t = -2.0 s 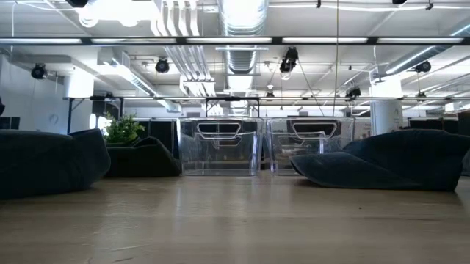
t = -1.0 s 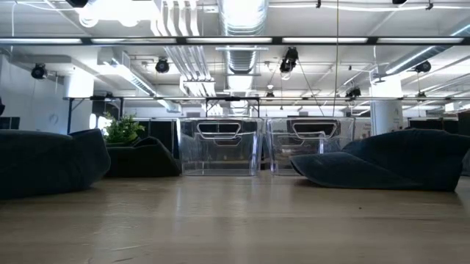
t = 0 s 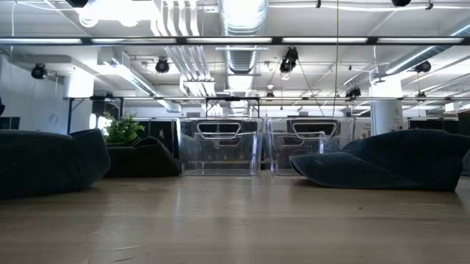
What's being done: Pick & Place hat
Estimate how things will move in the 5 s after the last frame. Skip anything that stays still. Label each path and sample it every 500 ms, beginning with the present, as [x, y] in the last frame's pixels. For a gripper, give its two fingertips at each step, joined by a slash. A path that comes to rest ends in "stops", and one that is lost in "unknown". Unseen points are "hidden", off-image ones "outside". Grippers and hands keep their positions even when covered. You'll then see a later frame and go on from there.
olive cap with pale brim edge: hidden hidden hidden hidden hidden hidden [422, 62] [368, 85] [300, 114] [295, 107] [302, 125]
blue denim baseball cap: [388, 161] [388, 161] [388, 161] [388, 161] [388, 161] [377, 161] [367, 161] [360, 161] [355, 161] stops
robot's right gripper: outside outside outside outside outside outside outside outside [294, 70]/[294, 70] [286, 56]/[286, 56] [294, 87]/[294, 87]

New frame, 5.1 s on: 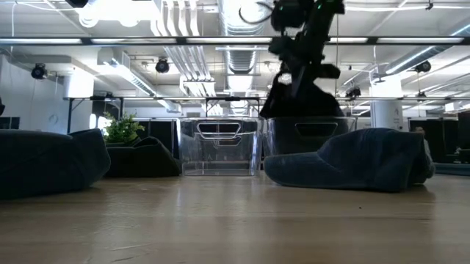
olive cap with pale brim edge: [303, 129] [304, 138] [305, 146] stops
robot's left gripper: outside outside outside outside outside outside outside [76, 56]/[67, 40] [61, 101]/[50, 91] [79, 139]/[77, 134] [87, 167]/[85, 168]
robot's right gripper: [294, 97]/[295, 98] [302, 115]/[309, 115] [288, 59]/[294, 65] [360, 54]/[362, 66] [360, 75]/[365, 89] [361, 72]/[367, 88] [365, 72]/[370, 89] [379, 83]/[380, 97] [379, 106]/[378, 113] [390, 122]/[387, 126] [386, 122]/[383, 127]

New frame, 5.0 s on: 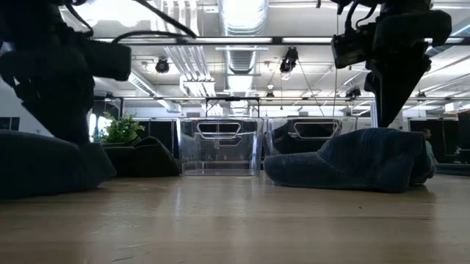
dark slate baseball cap: [47, 166] [49, 167] [167, 72] [197, 51] [224, 129] [232, 147] stops
blue denim baseball cap: [355, 161] [355, 161] [355, 161] [355, 161] [355, 161] [355, 161] [355, 161] [354, 163] [347, 166] [333, 161] [289, 89]
robot's left gripper: [87, 167]/[85, 168] [96, 165]/[96, 164] [189, 23]/[189, 23] [216, 28]/[216, 28] [234, 109]/[234, 109] [236, 112]/[243, 112] [211, 52]/[219, 43] [211, 94]/[219, 75] [251, 168]/[264, 152] [305, 164]/[320, 147] [262, 76]/[263, 76]
robot's right gripper: [386, 122]/[383, 127] [386, 124]/[382, 129] [356, 96]/[358, 102] [342, 77]/[347, 83] [344, 80]/[349, 86] [353, 81]/[357, 89] [399, 93]/[394, 108] [396, 115]/[395, 129] [386, 178]/[389, 183] [376, 186]/[374, 189] [354, 96]/[353, 112]

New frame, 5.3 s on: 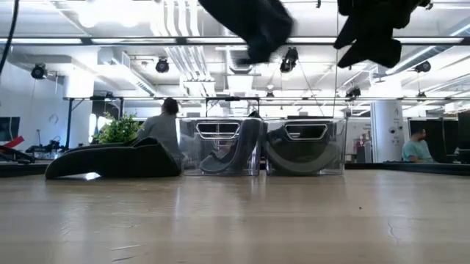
blue denim baseball cap: [252, 20] [222, 88] [224, 128] [222, 125] [222, 125] [222, 125] [222, 125] [222, 125] [222, 125] [228, 126] [228, 126]
dark olive baseball cap: [117, 160] [117, 160] [117, 160] [117, 160] [117, 160] [117, 160] [117, 160] [130, 143] [180, 58] [256, 39] [301, 90]
robot's left gripper: outside [219, 85]/[219, 86] [224, 125]/[228, 127] [190, 61]/[195, 59] [116, 106]/[121, 111] [92, 135]/[93, 138] [93, 155]/[92, 159] [106, 162]/[107, 164] [148, 59]/[148, 59] [250, 15]/[251, 14] [309, 51]/[310, 51]
robot's right gripper: [336, 50]/[339, 67] [335, 74]/[342, 85] [337, 79]/[344, 90] [339, 80]/[345, 91] [340, 81]/[345, 91] [346, 86]/[352, 95] [346, 87]/[351, 96] [345, 88]/[352, 98] [335, 85]/[346, 94] [359, 60]/[370, 71] [379, 52]/[388, 63]

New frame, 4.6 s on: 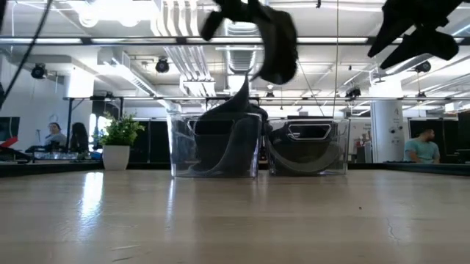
olive cap with pale brim edge: [305, 148] [305, 150] [285, 151] [280, 152] stops
dark slate baseball cap: [232, 148] [231, 148] [205, 148] [198, 148] stops
blue denim baseball cap: [230, 126] [228, 126] [204, 125] [198, 125] stops
dark olive baseball cap: [275, 44] [308, 101] [297, 128] [294, 133] stops
clear plastic bin: [214, 145] [214, 145] [191, 145] [185, 145] stops
clear plastic bin: [308, 147] [308, 147] [288, 147] [283, 147] stops
robot's left gripper: [270, 20]/[270, 20] [313, 69]/[314, 69] [299, 128]/[301, 128] [285, 104]/[296, 101] [276, 5]/outside [198, 34]/[204, 21] [145, 48]/[146, 33] [129, 65]/[129, 50] [125, 81]/[126, 66] [118, 104]/[119, 91] [122, 81]/[123, 67]
robot's right gripper: [368, 58]/[378, 68] [380, 53]/[389, 63] [381, 52]/[389, 62] [381, 53]/[389, 62] [388, 53]/[393, 63] [365, 5]/[367, 24] outside [379, 11]/[370, 33] [389, 27]/[377, 49] [388, 27]/[377, 49] [367, 44]/[362, 62]

